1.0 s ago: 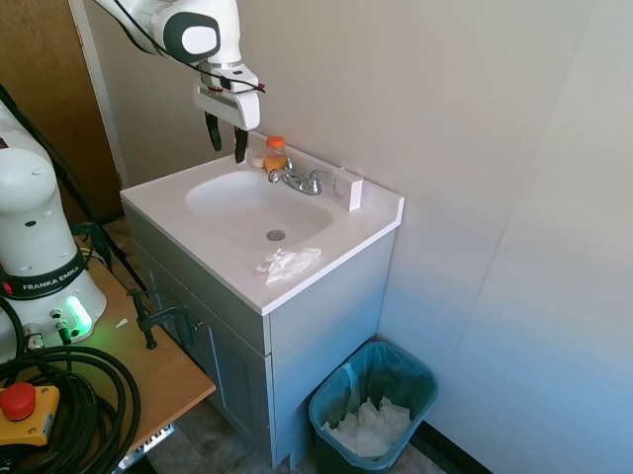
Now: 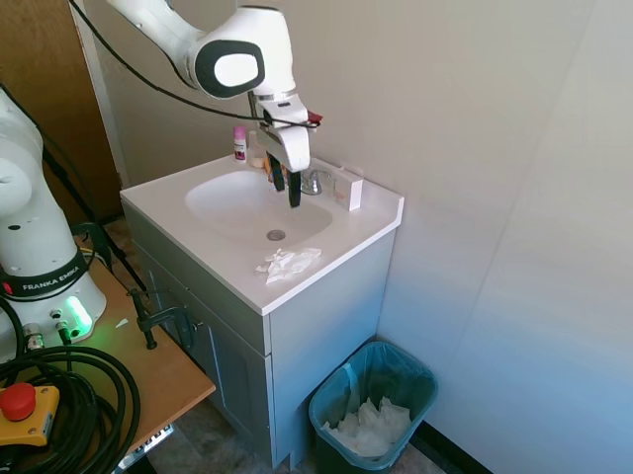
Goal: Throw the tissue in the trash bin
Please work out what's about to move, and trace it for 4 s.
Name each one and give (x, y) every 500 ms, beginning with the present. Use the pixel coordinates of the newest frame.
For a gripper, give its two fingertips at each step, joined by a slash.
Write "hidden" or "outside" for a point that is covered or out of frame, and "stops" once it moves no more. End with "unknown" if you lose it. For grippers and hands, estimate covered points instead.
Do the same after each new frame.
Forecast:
crumpled white tissue: (288, 264) (288, 264) (288, 264) (287, 263) (287, 261) (305, 244) (357, 218) (356, 284) (355, 349)
robot gripper: (280, 190)/(295, 206) (281, 231)/(295, 251) (282, 248)/(296, 269) (280, 252)/(289, 269) (281, 255)/(287, 263) (301, 240)/(304, 244) (352, 209)/(356, 213) (365, 230)/(369, 237) (377, 250)/(381, 260)

